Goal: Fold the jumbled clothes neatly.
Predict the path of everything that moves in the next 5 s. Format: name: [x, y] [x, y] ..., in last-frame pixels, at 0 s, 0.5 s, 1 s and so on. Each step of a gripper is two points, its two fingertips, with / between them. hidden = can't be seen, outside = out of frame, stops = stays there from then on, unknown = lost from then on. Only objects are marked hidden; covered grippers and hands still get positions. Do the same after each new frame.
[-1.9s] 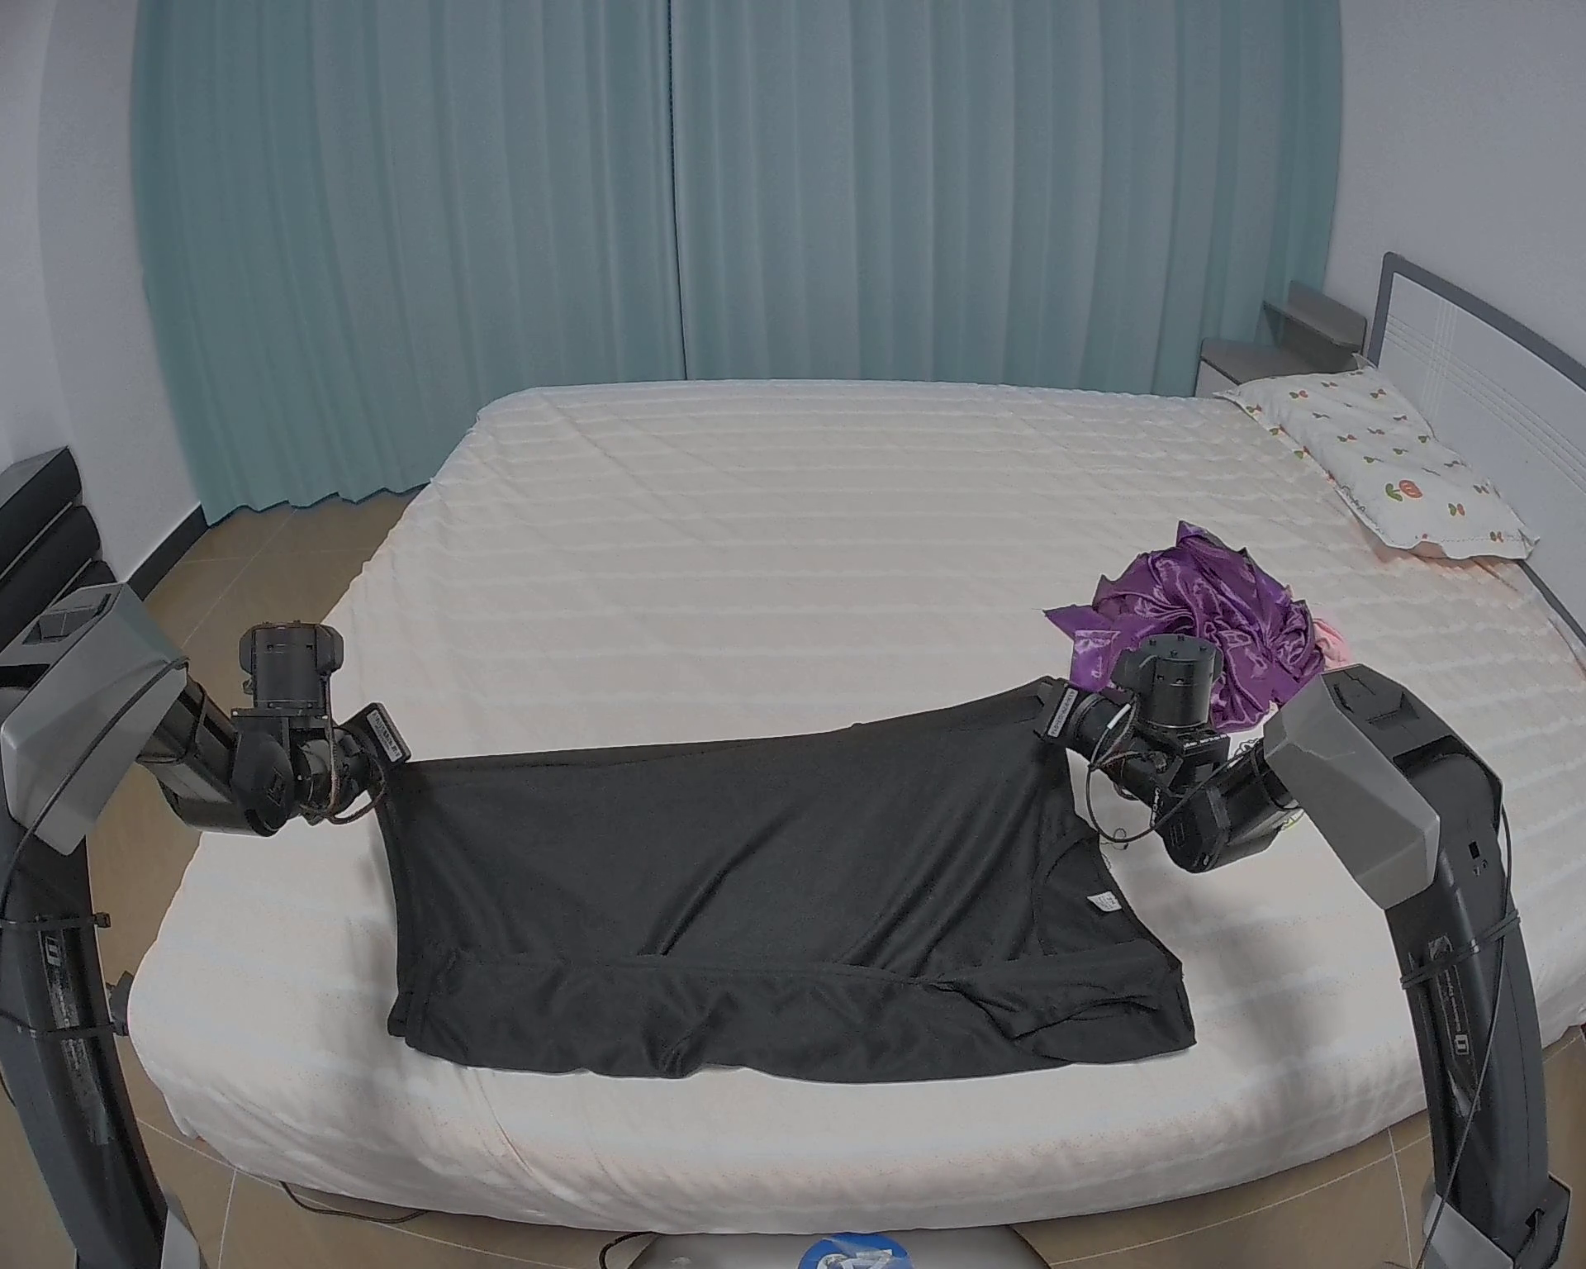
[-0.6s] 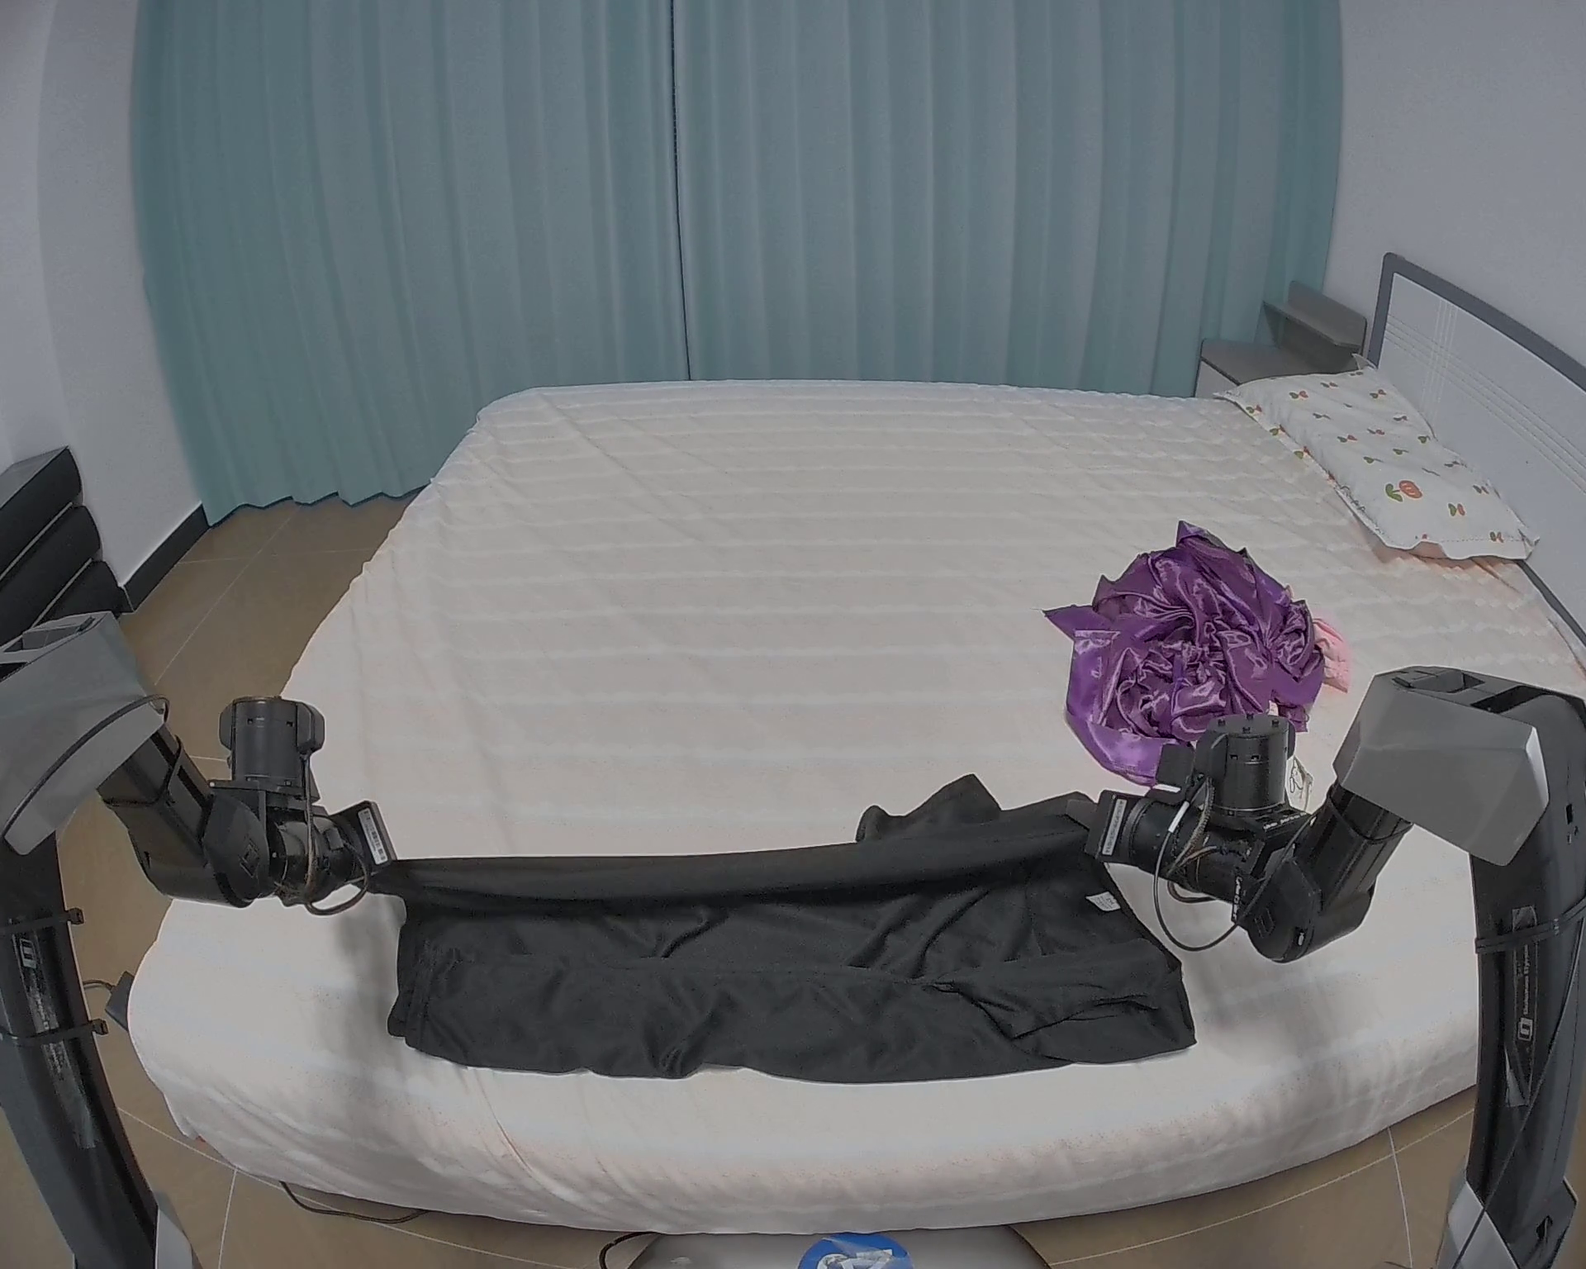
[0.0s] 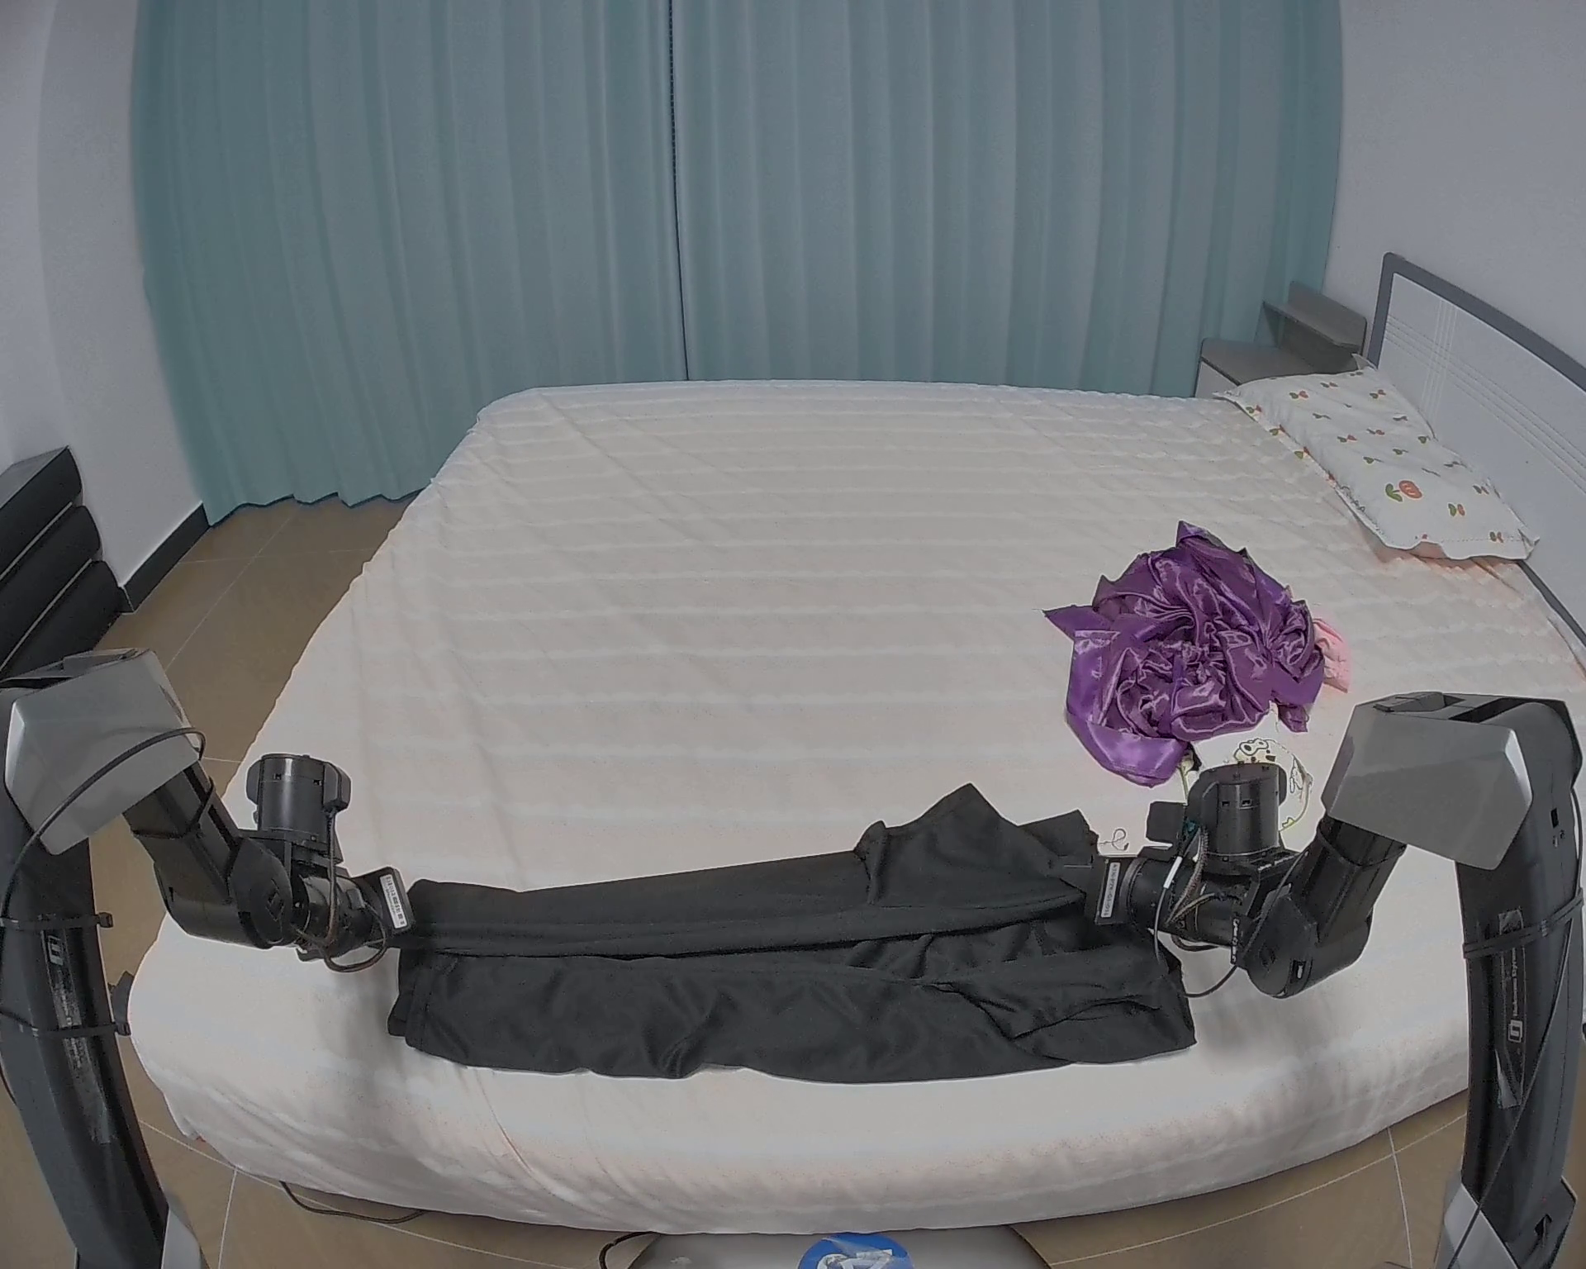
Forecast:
black garment: [798, 954] [798, 954] [798, 954] [798, 954] [799, 938] [800, 923] stops
robot's left gripper: [380, 924]/[396, 919] [345, 938]/[431, 906] [329, 954]/[393, 884] [375, 1034]/[432, 950] [380, 1039]/[438, 954] [403, 1019]/[465, 938] [437, 980]/[441, 974] [437, 980]/[441, 975] [437, 980]/[440, 975] [435, 985]/[439, 980] [424, 989]/[428, 985]
robot's right gripper: [1067, 866]/[1080, 866] [1060, 818]/[1130, 843] [1109, 841]/[1167, 905] [1123, 910]/[1173, 983] [1119, 932]/[1171, 1004] [1114, 931]/[1166, 1001] [1091, 954]/[1151, 1019] [1085, 965]/[1150, 1029] [1055, 957]/[1124, 1022] [1084, 958]/[1091, 964] [1100, 971]/[1104, 975]

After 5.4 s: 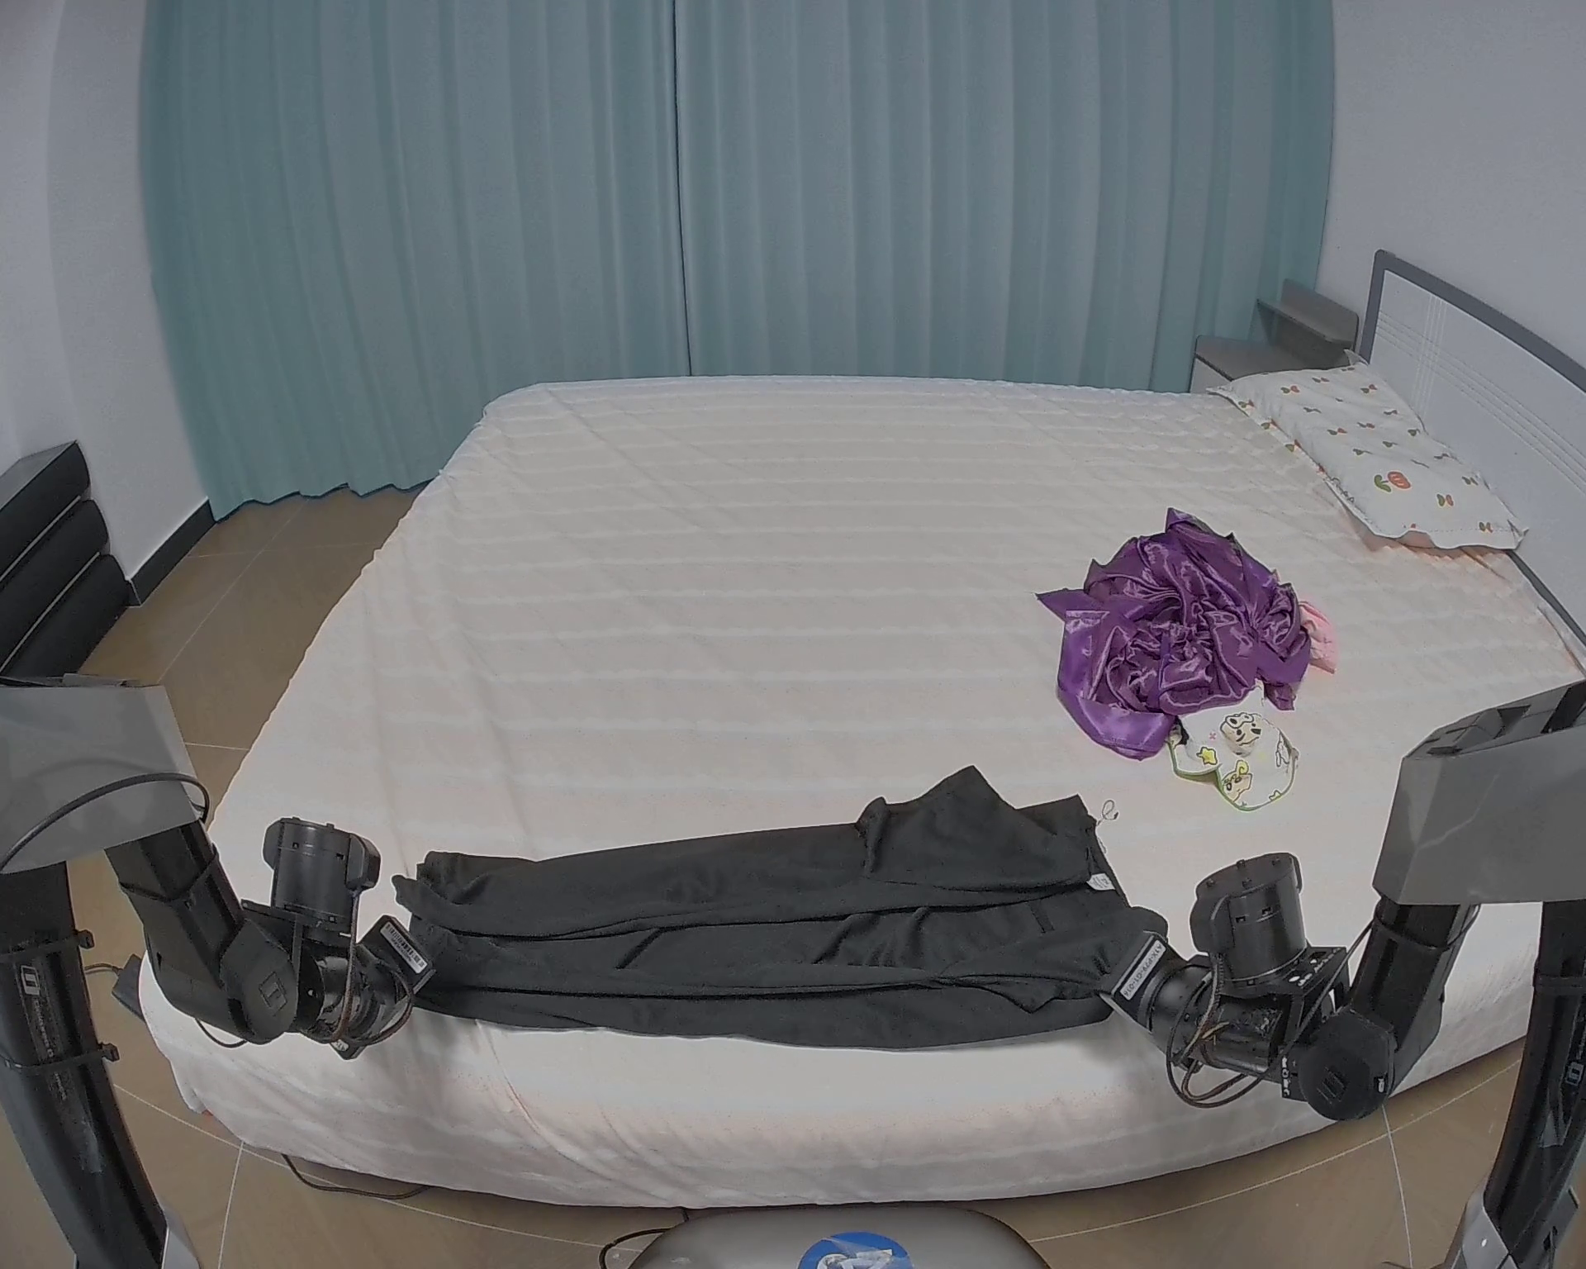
robot's left gripper: [405, 989]/[410, 984] [394, 1012]/[399, 1008] [359, 1032]/[432, 961] [335, 956]/[401, 872] [472, 973]/[554, 887] [456, 965]/[518, 867] [412, 949]/[462, 846] stops
robot's right gripper: [1105, 980]/[1109, 984] [1103, 1006]/[1109, 1011] [1070, 965]/[1144, 1028] [1121, 917]/[1196, 977] [1089, 901]/[1153, 975] [868, 926]/[956, 996] [790, 968]/[890, 1031] [761, 941]/[860, 1003] [749, 928]/[851, 981] [754, 967]/[860, 1015] [767, 988]/[876, 1028]

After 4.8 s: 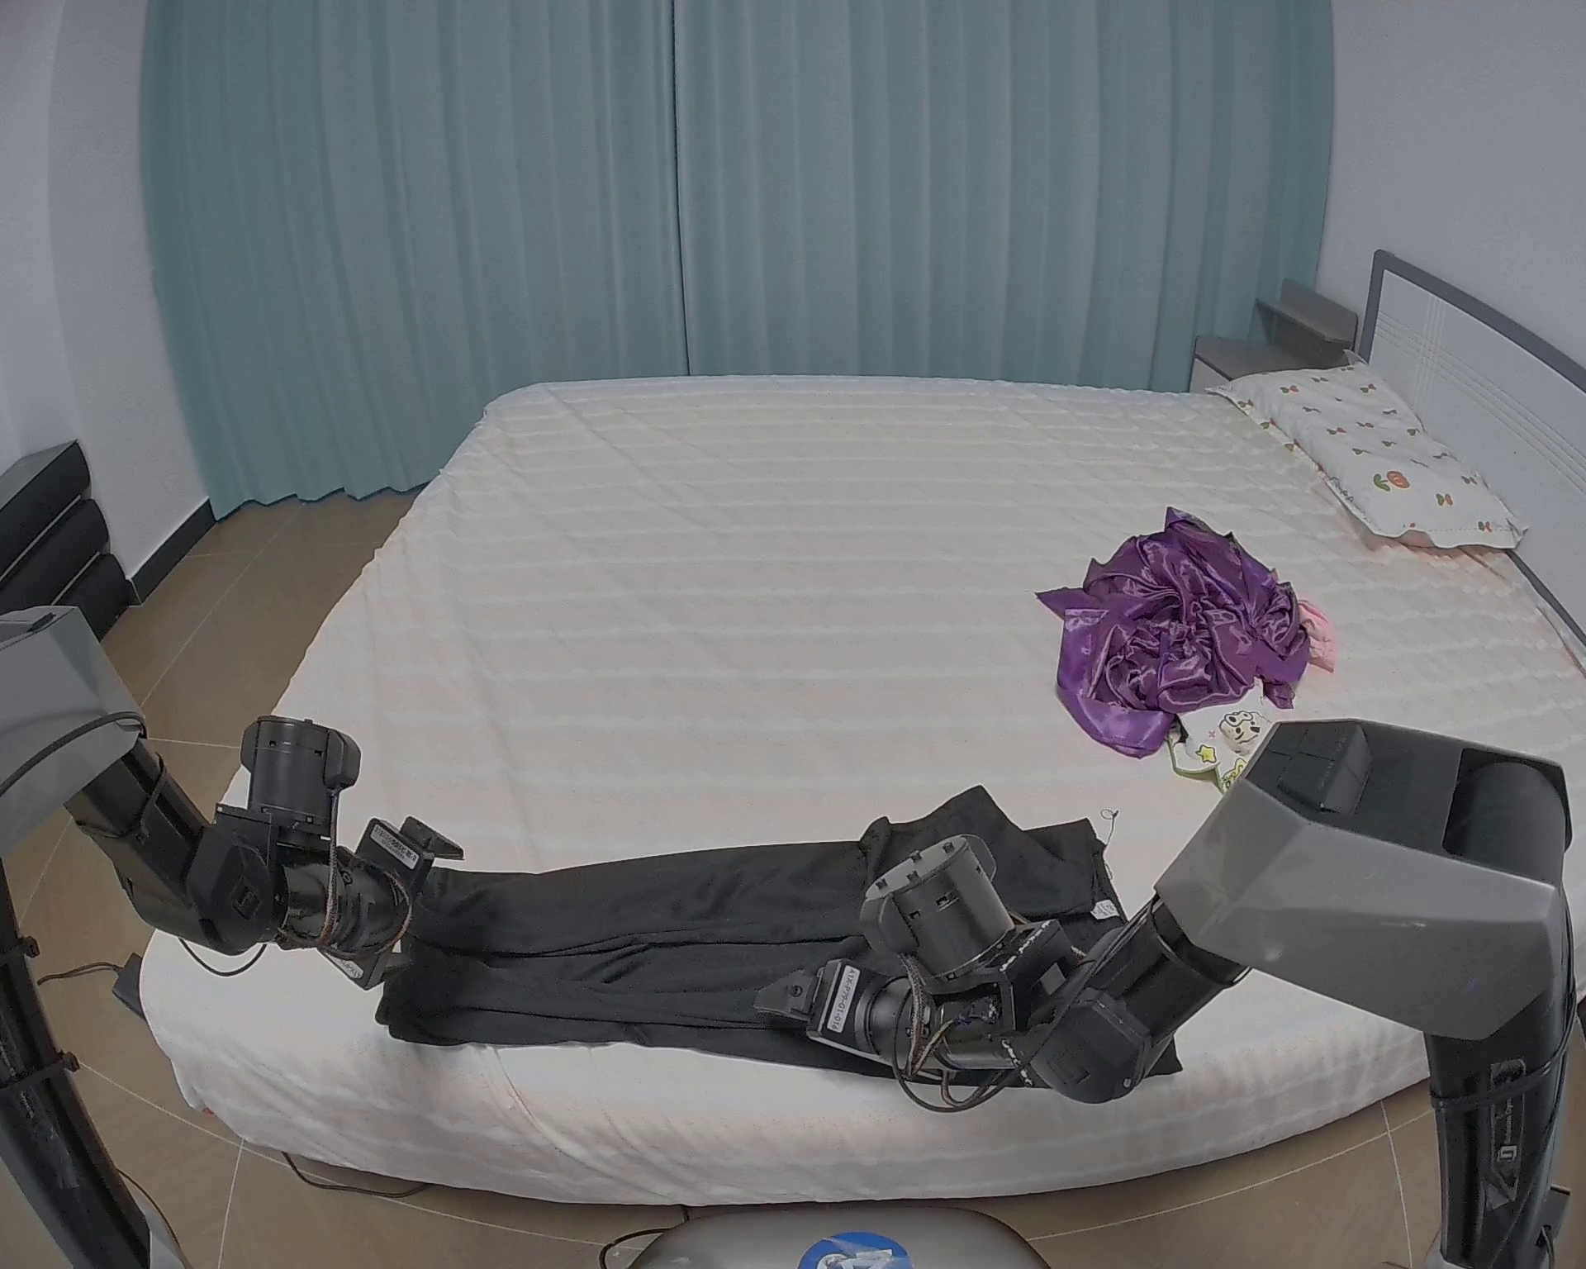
robot's left gripper: [409, 955]/[458, 854] [410, 958]/[459, 857] [413, 964]/[464, 863] [438, 988]/[496, 890] [459, 1009]/[525, 921] [437, 977]/[495, 888] [421, 969]/[474, 876] [430, 973]/[483, 879] stops
robot's right gripper: [767, 994]/[876, 1034] [770, 944]/[873, 990] [781, 883]/[873, 936] [808, 931]/[906, 975] [839, 927]/[940, 972] [877, 893]/[972, 945] [987, 858]/[1080, 895] [1054, 919]/[1136, 941] [1086, 937]/[1096, 940] [1121, 927]/[1125, 929] [1117, 916]/[1137, 923]

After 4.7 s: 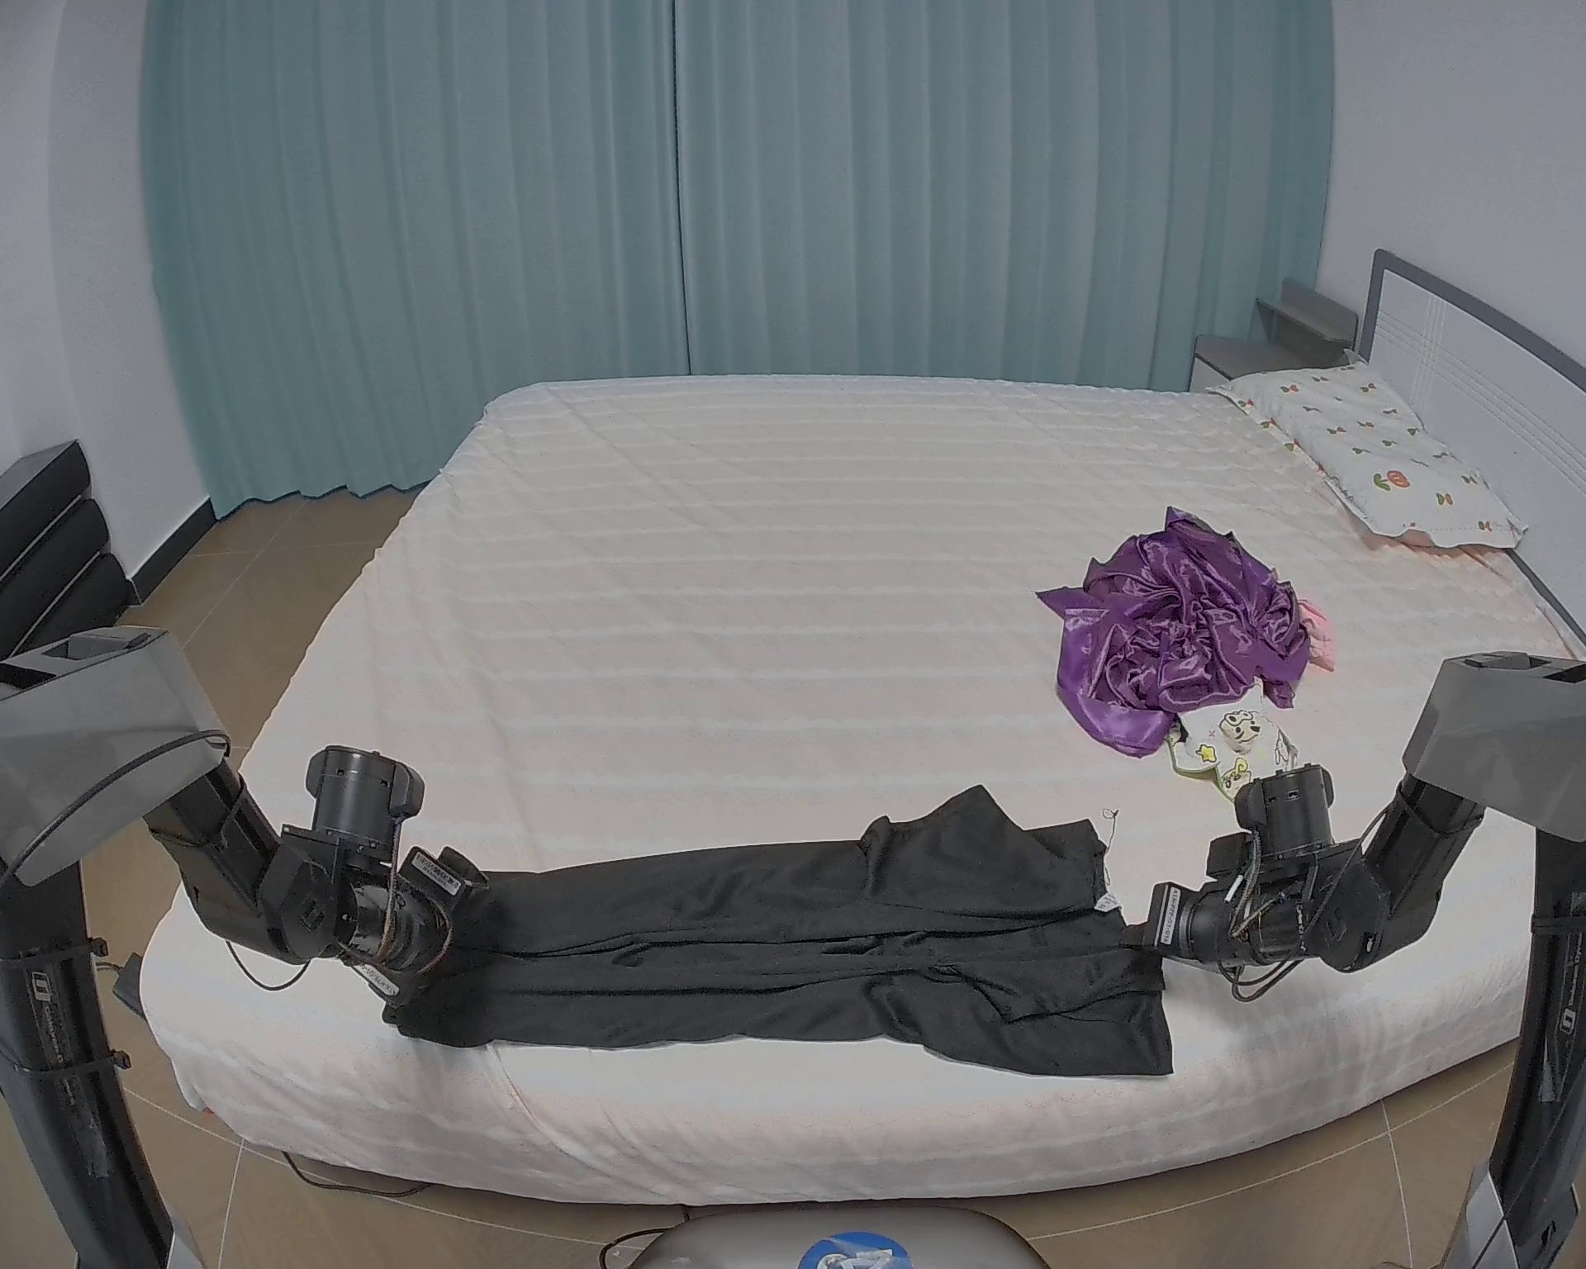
robot's left gripper: [431, 977]/[485, 885] [432, 978]/[486, 885] [358, 932]/[436, 857] [382, 941]/[477, 916] [427, 947]/[468, 938] [430, 930]/[437, 928] [417, 915]/[424, 913] [404, 908]/[411, 906] [411, 912]/[418, 909] [477, 906]/[485, 903] [478, 894]/[485, 891]
robot's right gripper: [1128, 927]/[1132, 929] [1093, 900]/[1162, 929] [1124, 929]/[1196, 967] [1134, 952]/[1203, 987] [1132, 974]/[1201, 1008] stops

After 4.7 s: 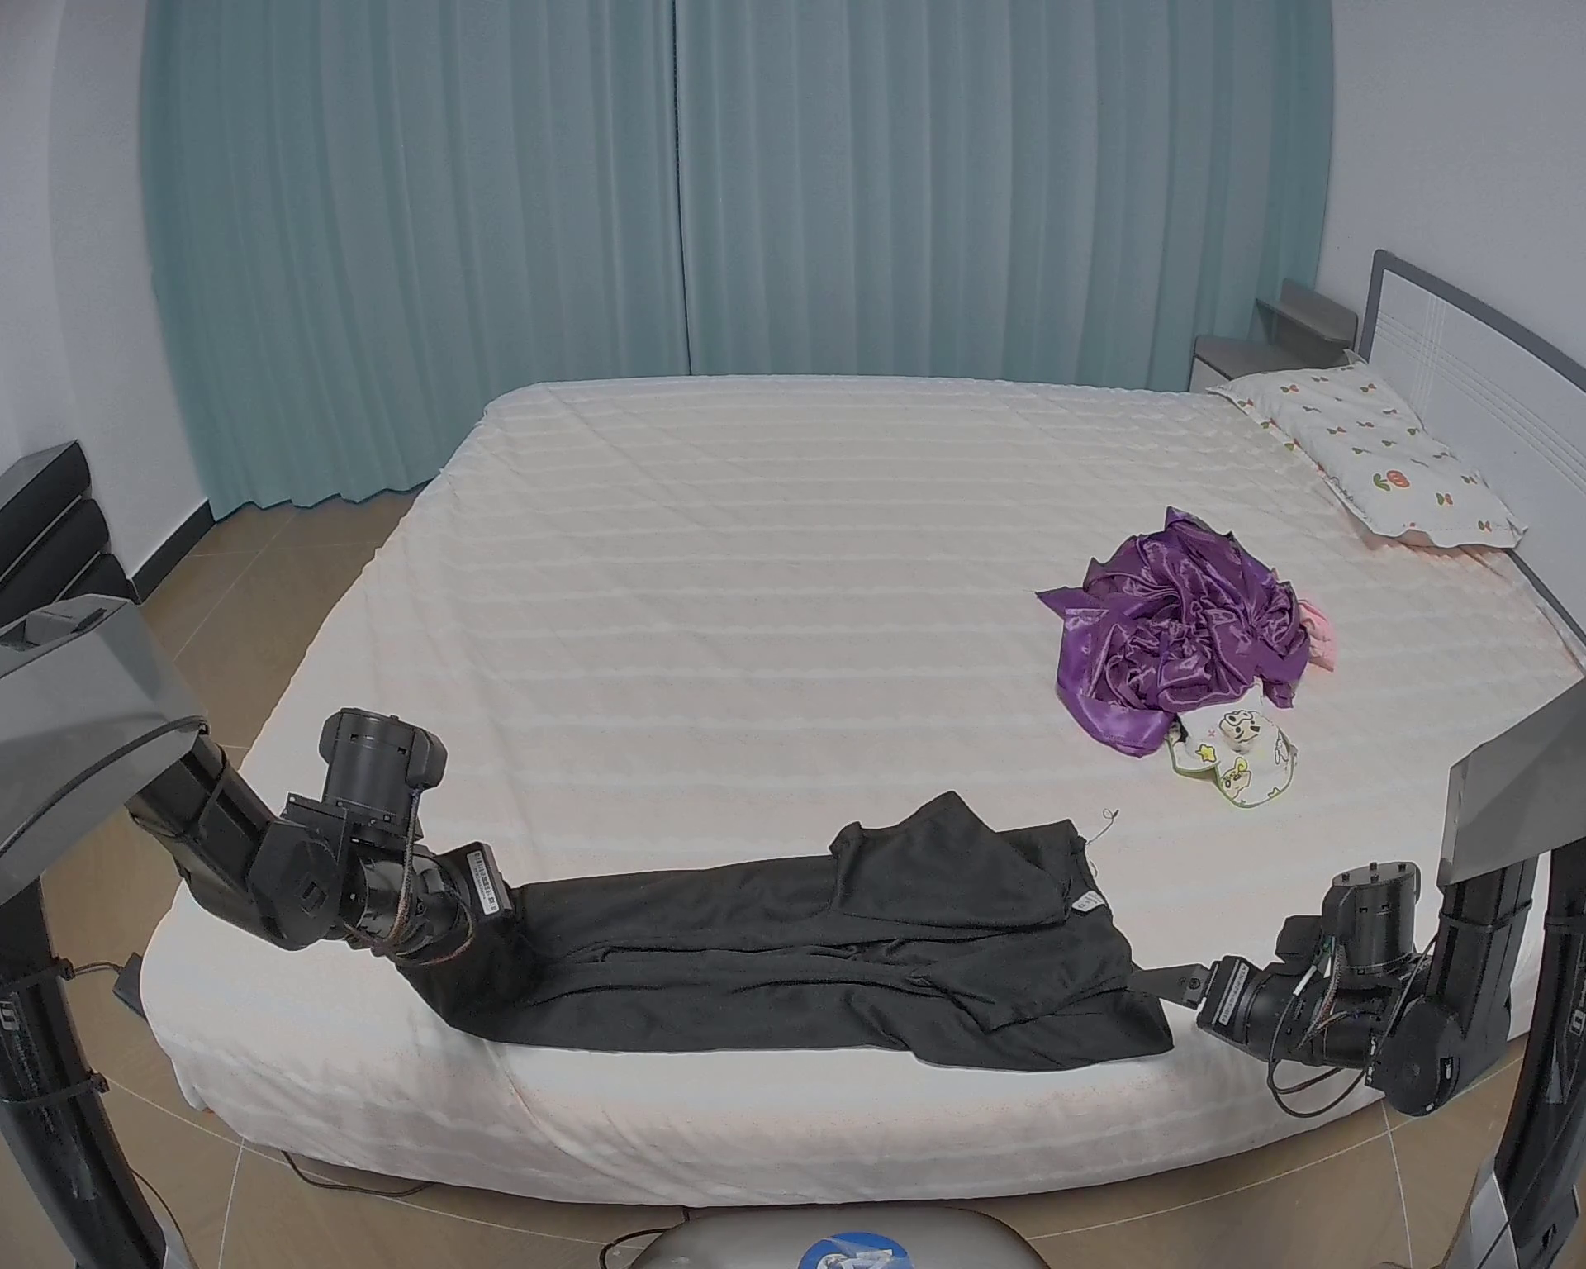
black garment: [800, 949] [797, 934] [793, 919] [766, 911] [705, 914] [644, 917] [655, 919] [665, 921] [713, 921] [812, 921] [870, 946]
robot's left gripper: [479, 906]/[487, 904] [480, 874]/[488, 871] [532, 845]/[540, 841] [599, 839]/[607, 836] [675, 824]/[683, 820] [699, 837]/[718, 827] [641, 825]/[737, 744] [475, 864]/[541, 769] [432, 899]/[482, 798] [420, 913]/[465, 811] [423, 916]/[462, 810]
robot's right gripper: [1137, 974]/[1202, 1011] [1136, 973]/[1202, 1011] [1137, 972]/[1202, 1010] [1137, 972]/[1202, 1010] [1137, 973]/[1202, 1011] [1133, 978]/[1199, 1015] [1131, 984]/[1198, 1021] [1123, 967]/[1188, 1001] [1059, 924]/[1128, 953] [986, 860]/[1067, 891] [958, 813]/[1051, 833]

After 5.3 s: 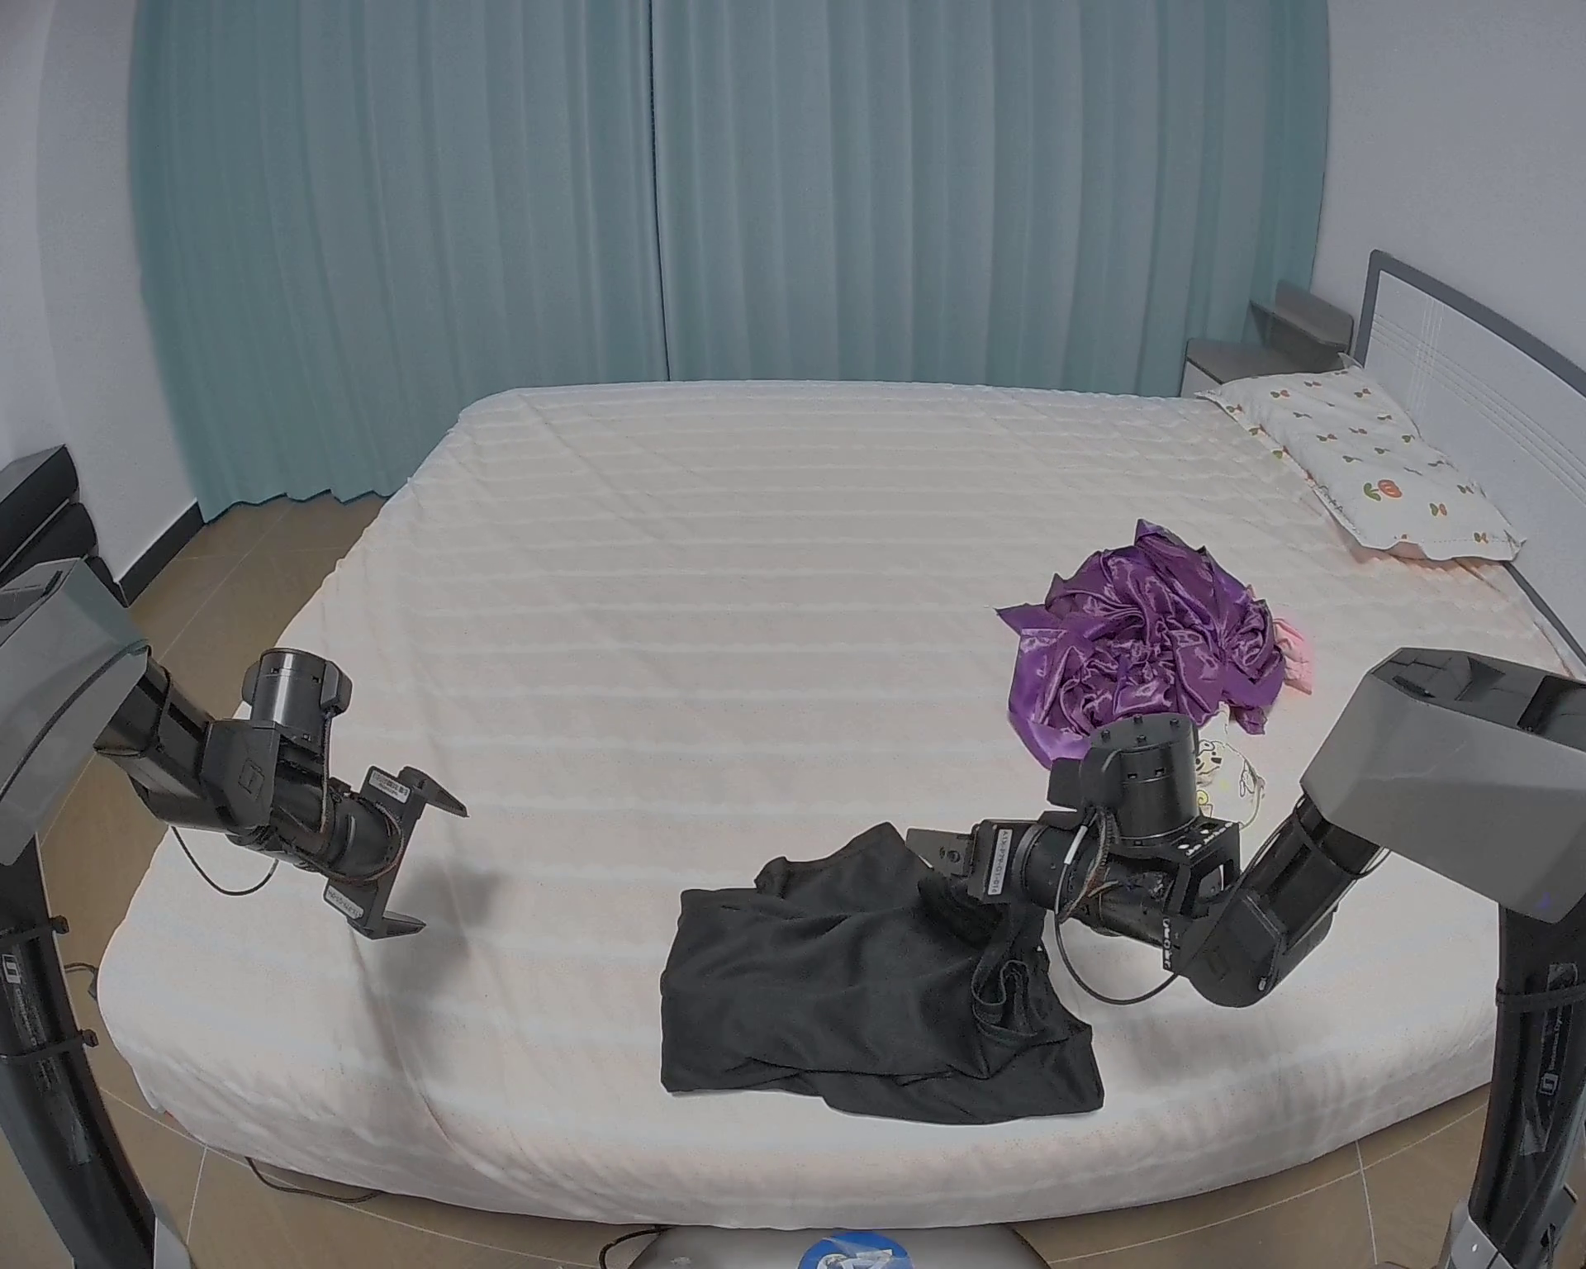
robot's right gripper: [911, 834]/[1013, 835] [931, 884]/[966, 878] [1002, 865]/[1007, 866] [1029, 881]/[1085, 891] [988, 836]/[1072, 870] [1017, 862]/[1022, 864] [1026, 863]/[1045, 874] [1022, 911]/[1102, 948] [997, 1020]/[1069, 1035] [1070, 1064]/[1076, 1064] [1090, 1075]/[1112, 1075]

